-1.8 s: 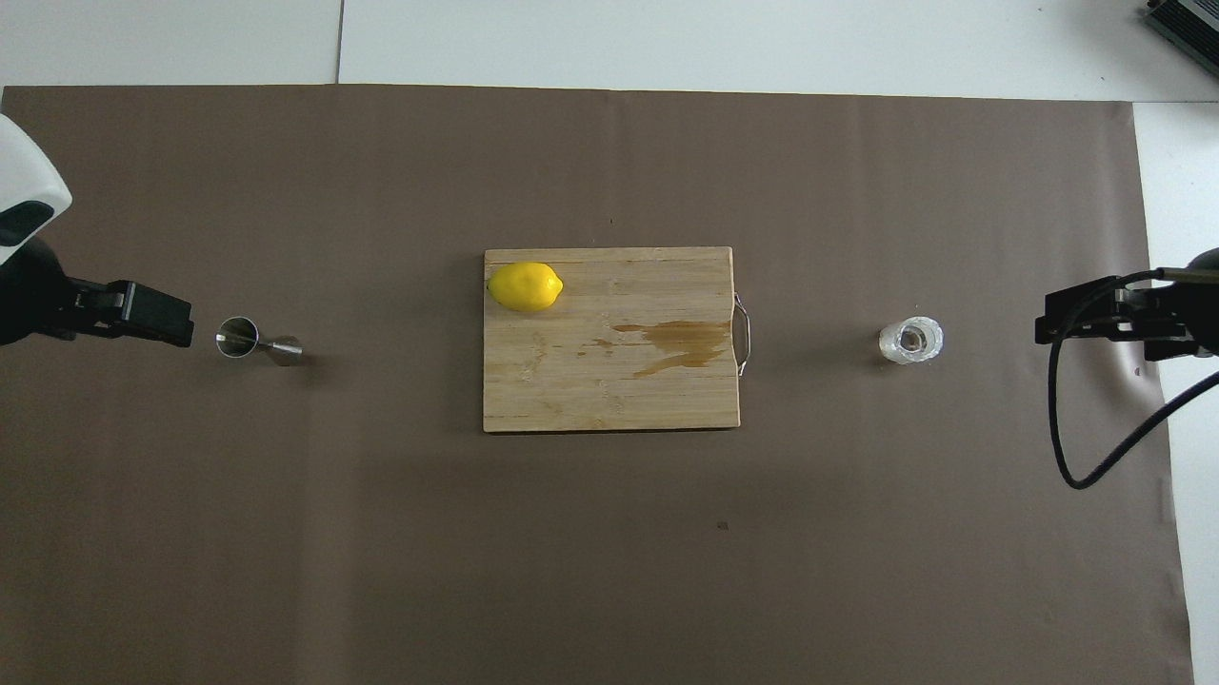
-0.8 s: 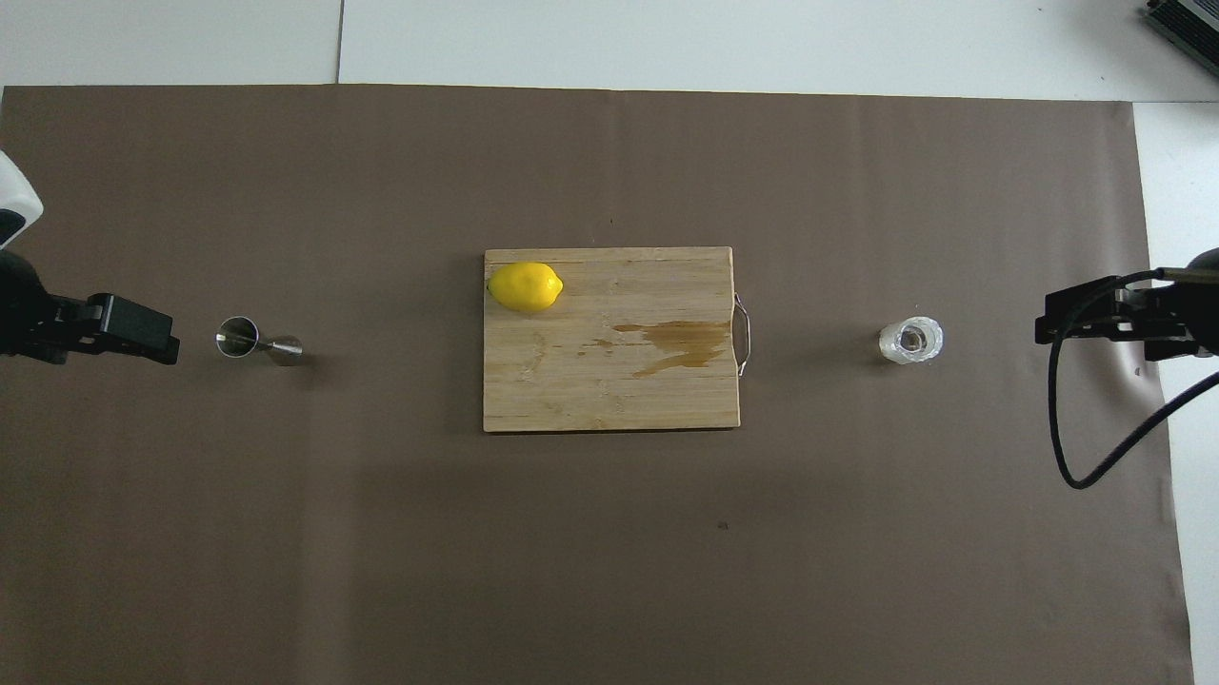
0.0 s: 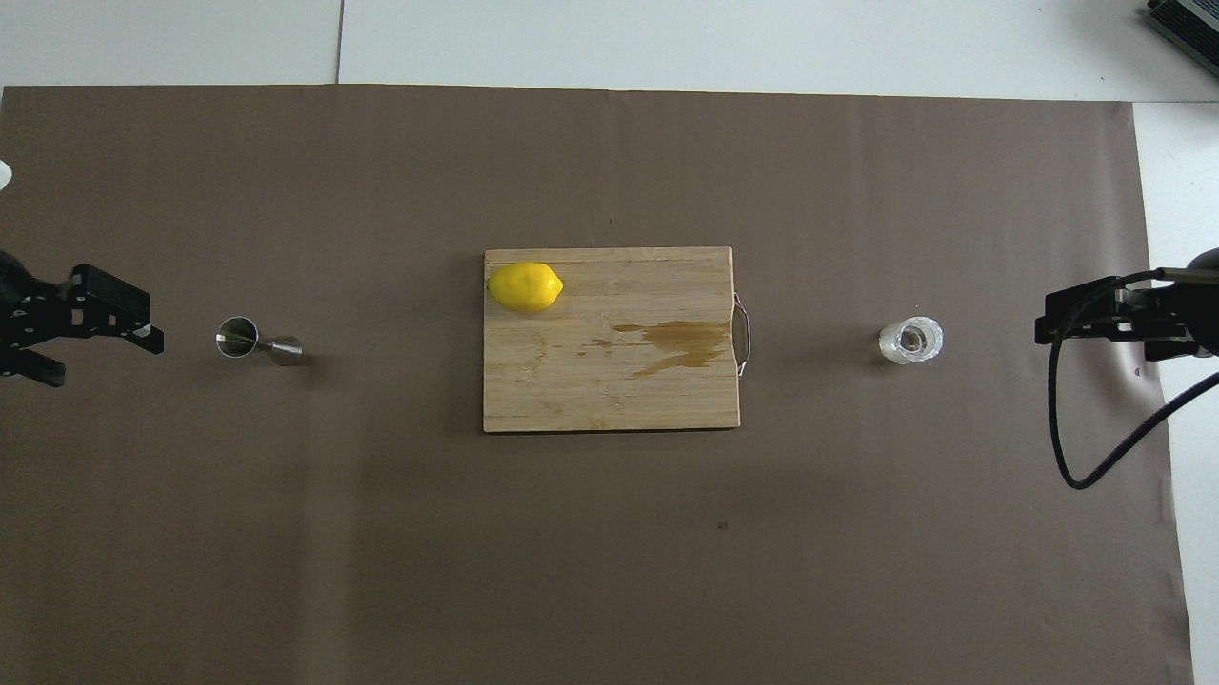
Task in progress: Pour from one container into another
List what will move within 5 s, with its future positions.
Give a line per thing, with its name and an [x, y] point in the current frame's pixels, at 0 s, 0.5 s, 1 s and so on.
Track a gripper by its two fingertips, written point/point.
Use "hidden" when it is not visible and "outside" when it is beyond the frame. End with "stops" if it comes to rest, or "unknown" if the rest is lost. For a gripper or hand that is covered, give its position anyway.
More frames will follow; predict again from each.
robot's left gripper: [152, 345]/[57, 375] [152, 294]/[86, 358] [153, 284]/[142, 364] [173, 323]/[196, 390] [200, 349]/[232, 408] [222, 331]/[260, 387] [215, 326]/[256, 381] [202, 317]/[246, 372] [209, 312]/[253, 366] [215, 308]/[260, 362] [215, 305]/[259, 356]

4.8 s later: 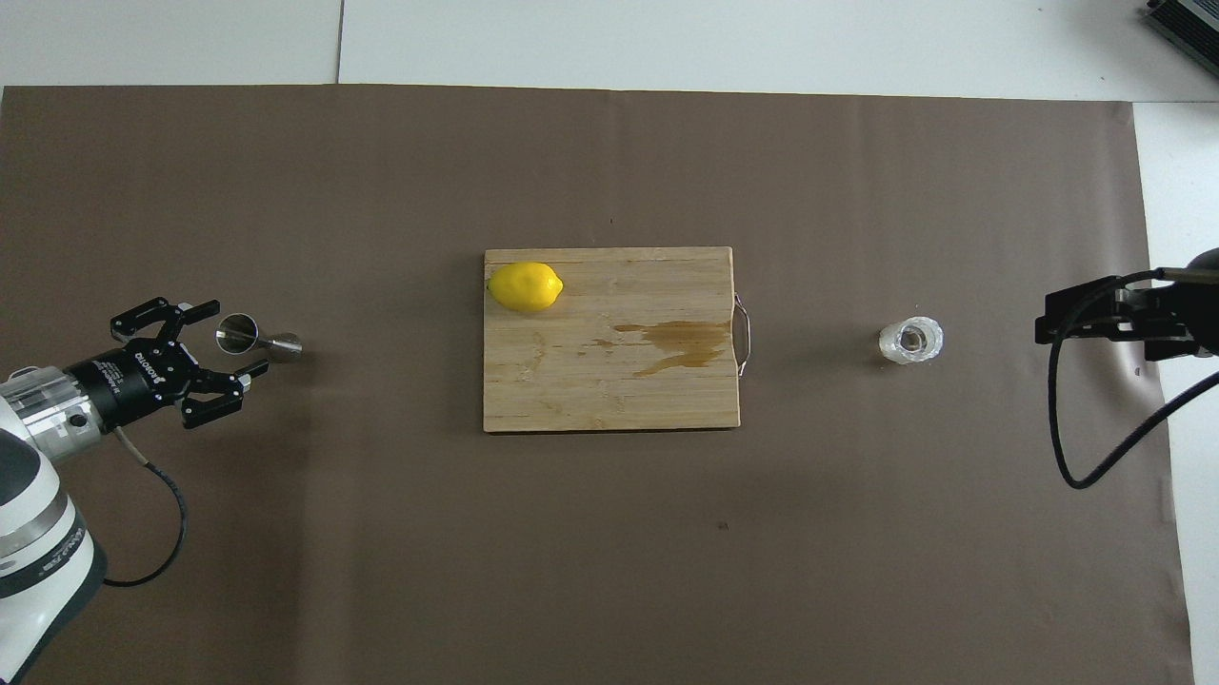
metal jigger: [257, 339] [257, 339] [256, 338] [255, 337] [254, 330] [296, 300] [375, 258] [530, 292] [649, 299] [673, 308] [687, 330]
robot's left gripper: [214, 305]/[259, 359] [219, 305]/[257, 350] [221, 307]/[255, 346] [223, 308]/[253, 342] [226, 309]/[251, 338] [213, 255]/[242, 287] [357, 224]/[383, 263] [520, 261]/[550, 298] [639, 271]/[670, 308] [661, 283]/[689, 317] [674, 305]/[700, 337]

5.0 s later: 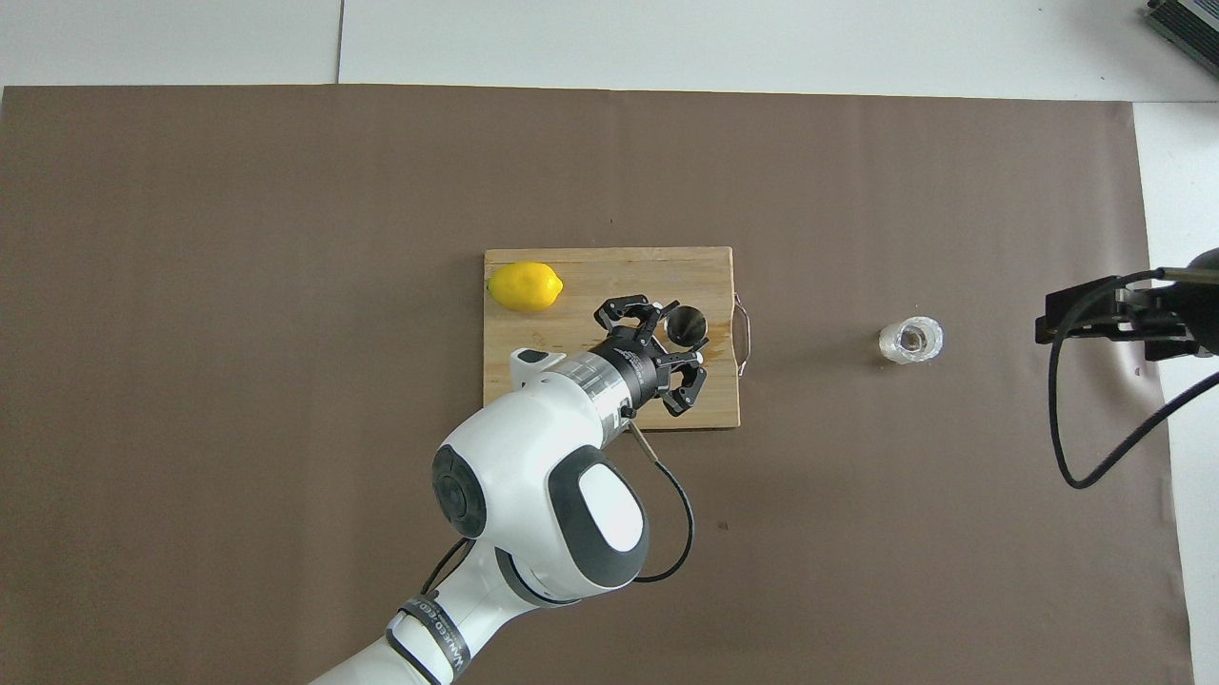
robot's left gripper: [674, 306]/[700, 337] [680, 314]/[705, 345] [675, 311]/[709, 352] [672, 289]/[721, 352] [649, 253]/[678, 332] [588, 266]/[579, 352] [518, 301]/[465, 365] [455, 361]/[370, 376] [346, 369]/[255, 357] [224, 352]/[129, 346] [161, 333]/[51, 327]
robot's right gripper: [1146, 346]/[1043, 331] [1146, 346]/[1043, 331] [1137, 346]/[1034, 332] [1131, 335]/[1029, 337] [1105, 310]/[1018, 344] [1065, 275]/[1015, 341] [1019, 259]/[988, 328] [959, 274]/[952, 345] [943, 307]/[942, 375] [926, 315]/[924, 381] [908, 318]/[907, 382]

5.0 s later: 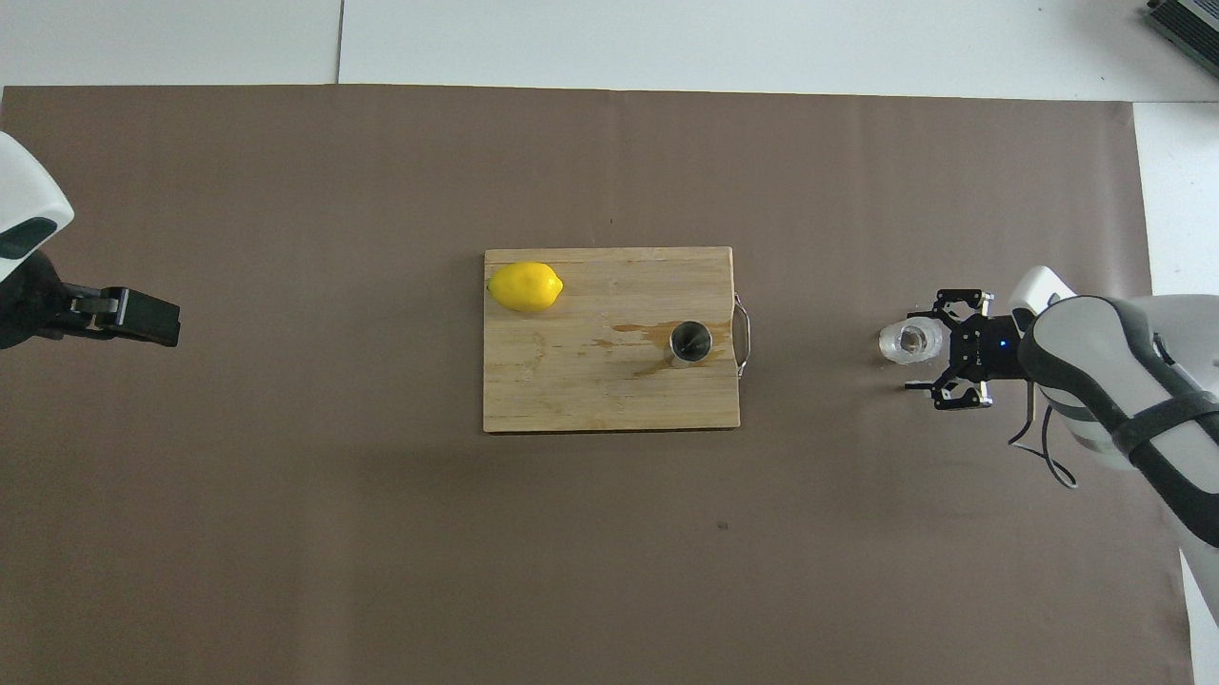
small clear glass: [910, 341] [910, 341] [912, 348] [909, 337] [895, 322] [860, 309] [819, 295] [777, 292] [745, 302] [730, 309] hidden
robot's right gripper: [909, 318]/[908, 382] [903, 319]/[902, 382] [899, 327]/[898, 369] [896, 321]/[895, 356] [886, 307]/[882, 343] [853, 297]/[846, 334] [820, 282]/[809, 319] [781, 281]/[768, 320] [765, 284]/[755, 325] [753, 285]/[746, 326] [752, 286]/[746, 328]

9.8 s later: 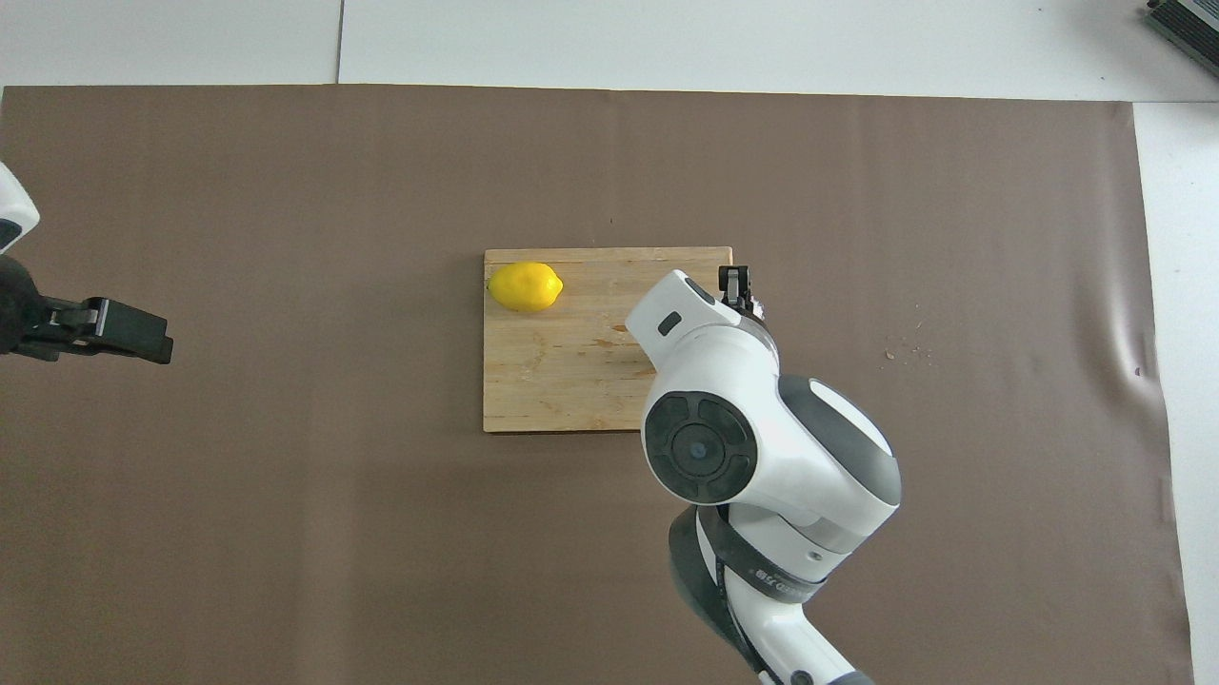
small clear glass: [733, 318] [744, 319] [790, 308] [847, 315] [887, 338] [906, 349] stops
robot's right gripper: [739, 292]/[739, 333] [752, 295]/[748, 337] [806, 283]/[802, 324] [851, 303]/[847, 339] [892, 328]/[889, 362] [904, 332]/[901, 373] [946, 324]/[925, 386] [1018, 296]/[959, 349] [1076, 271]/[986, 292] [1118, 275]/[1015, 267] [1146, 317]/[1038, 300]

